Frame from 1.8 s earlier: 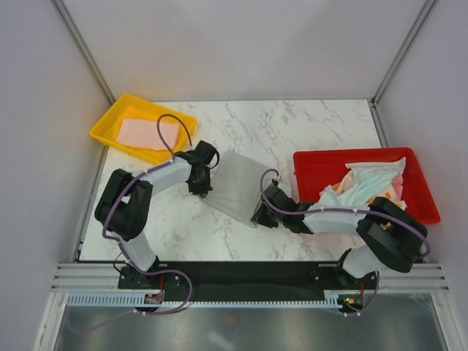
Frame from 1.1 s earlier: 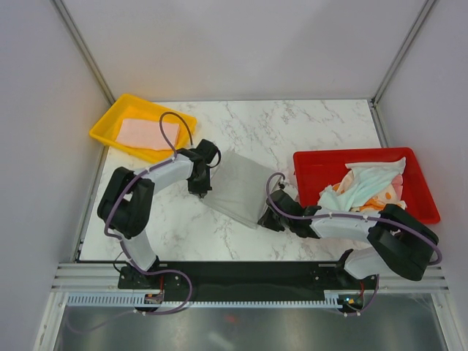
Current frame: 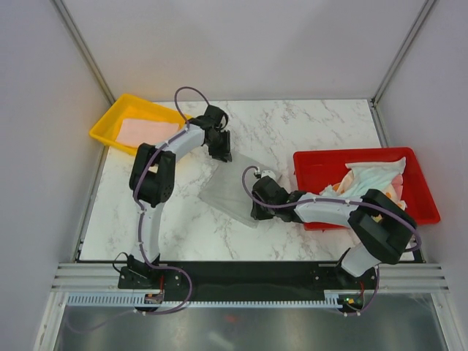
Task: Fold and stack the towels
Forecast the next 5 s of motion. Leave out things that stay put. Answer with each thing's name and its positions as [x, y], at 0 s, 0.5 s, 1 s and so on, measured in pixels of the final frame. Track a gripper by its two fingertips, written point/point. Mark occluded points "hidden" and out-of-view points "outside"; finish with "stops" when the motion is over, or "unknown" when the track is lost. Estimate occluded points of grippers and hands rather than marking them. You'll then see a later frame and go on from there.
robot's left gripper: [228, 161]/[231, 161] [212, 171]/[216, 170] [212, 157]/[218, 155] [208, 167]/[214, 166] [207, 162]/[218, 160] [205, 152]/[215, 154] [204, 155]/[212, 157] [205, 161]/[211, 163] [205, 160]/[212, 161] [209, 159]/[209, 159] [212, 155]/[212, 155]
robot's right gripper: [253, 214]/[254, 214] [262, 207]/[264, 206] [259, 164]/[259, 164] [266, 166]/[267, 166] [265, 167]/[269, 166] [261, 159]/[268, 155] [263, 161]/[267, 159] [262, 162]/[265, 160] [264, 161]/[264, 161] [264, 161]/[264, 161] [267, 152]/[267, 152]

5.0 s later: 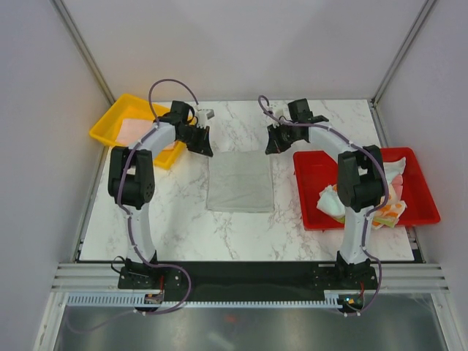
grey towel: [240, 182] [240, 185] [241, 191] [241, 197] [241, 199] [243, 199] [242, 200] [241, 201] [241, 202] [241, 202] [245, 201]
robot's left gripper: [212, 155]/[212, 155] [209, 160]/[209, 160] [210, 178]/[210, 178] [211, 198]/[211, 198] [208, 201]/[208, 201] [202, 203]/[209, 205] [216, 193]/[223, 192] [214, 190]/[223, 188] [206, 196]/[217, 194] [203, 202]/[215, 199] [206, 201]/[215, 198]
robot's right gripper: [267, 152]/[267, 152] [271, 162]/[271, 162] [271, 178]/[271, 178] [272, 198]/[272, 198] [272, 208]/[272, 208] [275, 209]/[276, 209] [265, 199]/[269, 199] [271, 205]/[274, 205] [263, 211]/[267, 210] [266, 208]/[271, 207] [271, 191]/[273, 190]

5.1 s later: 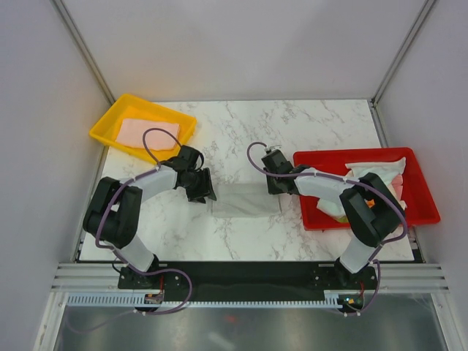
grey towel: [246, 200] [246, 200] [247, 200] [226, 186] [189, 163] [168, 134] [154, 133] [152, 135] stops
mint green towel: [361, 187] [361, 187] [361, 187] [361, 187] [361, 187] [361, 187] [361, 187] [361, 187] [361, 187] [361, 187] [363, 174]
robot's left gripper: [205, 201]/[215, 198] [208, 196]/[219, 192] [216, 202]/[224, 200] [212, 183]/[212, 183] [167, 151]/[167, 151] [143, 119]/[143, 119] [128, 127]/[128, 127] [117, 132]/[129, 130] [141, 105]/[159, 101] [206, 150]/[228, 152] [207, 147]/[228, 150]
robot's right gripper: [273, 189]/[274, 188] [268, 181]/[272, 180] [268, 169]/[274, 168] [272, 173]/[278, 172] [274, 173]/[280, 171] [273, 174]/[279, 172] [276, 173]/[282, 172] [277, 173]/[283, 171] [286, 154]/[301, 155] [380, 161]/[397, 174] [386, 177]/[387, 178]

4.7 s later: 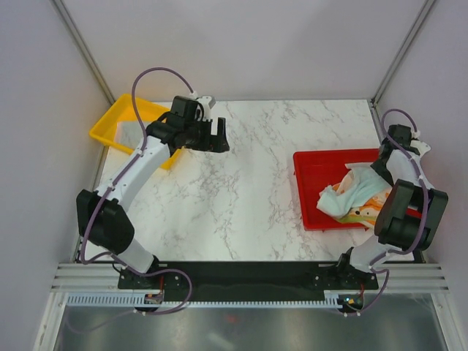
mint green towel: [361, 187] [365, 162] [314, 162] [233, 195] [240, 210] [240, 210] [241, 209] [242, 207] [244, 206] [249, 192] [244, 197]
robot's left gripper: [207, 146]/[229, 148] [207, 149]/[228, 151] [196, 140]/[217, 138] [177, 158]/[193, 152] [190, 177]/[205, 172] [205, 182]/[218, 176] [219, 174]/[219, 174] [221, 167]/[221, 167] [230, 162]/[230, 162] [219, 168]/[219, 168] [201, 190]/[201, 190]
robot's right gripper: [382, 175]/[394, 186] [395, 154]/[395, 154] [305, 88]/[305, 88] [256, 210]/[256, 210] [239, 165]/[251, 162] [249, 161]/[259, 159] [253, 162]/[265, 161] [239, 171]/[249, 170] [250, 165]/[250, 165] [230, 168]/[230, 168] [232, 164]/[240, 163]

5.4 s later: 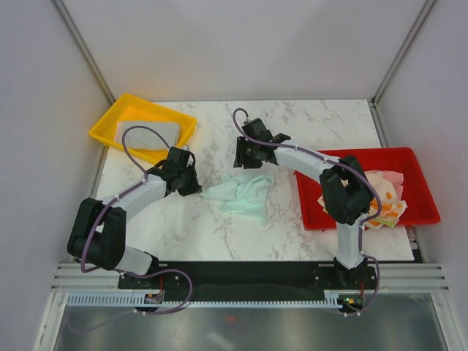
mint green towel: [244, 196] [244, 196] [244, 195] [246, 189] [236, 196] [234, 195] [234, 184] [233, 172] [234, 165] [229, 176] [223, 196]
robot's left gripper: [201, 190]/[201, 190] [201, 189]/[201, 189] [201, 188]/[201, 188] [213, 153]/[213, 153] [188, 194]/[188, 194] [185, 194]/[185, 194] [185, 193]/[185, 193] [192, 161]/[192, 161] [198, 117]/[198, 117] [194, 133]/[194, 133] [195, 182]/[195, 182]
robot's right gripper: [235, 166]/[243, 167] [231, 182]/[238, 183] [235, 183]/[235, 183] [258, 155]/[258, 155] [225, 180]/[235, 179] [220, 168]/[226, 161] [215, 183]/[216, 177] [231, 163]/[231, 163] [254, 117]/[254, 117] [257, 147]/[257, 147] [234, 182]/[234, 182]

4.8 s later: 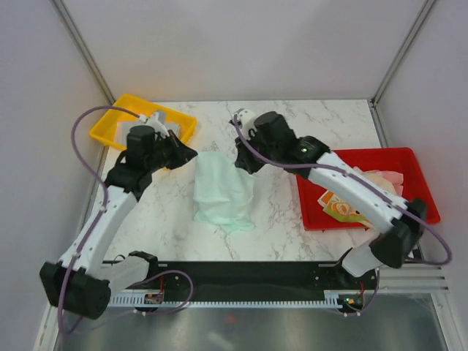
mint green towel: [223, 192] [224, 202] [224, 200] [225, 198] [225, 198] [237, 197] [277, 201] [301, 207] [275, 210] [258, 213] [259, 215]
robot's left gripper: [196, 153]/[196, 153] [197, 180]/[197, 180] [197, 171]/[197, 171] [197, 164]/[197, 164] [198, 164]/[198, 164] [206, 152]/[206, 152] [185, 163]/[185, 163] [207, 167]/[213, 170] [204, 172]/[217, 171] [220, 150]/[232, 151] [230, 161]/[240, 163]
robot's right gripper: [237, 164]/[237, 164] [235, 173]/[240, 171] [247, 172]/[253, 168] [248, 168]/[252, 163] [248, 172]/[251, 168] [261, 162]/[261, 162] [315, 165]/[315, 165] [264, 142]/[264, 142] [247, 166]/[247, 166] [276, 184]/[276, 184] [280, 184]/[280, 184]

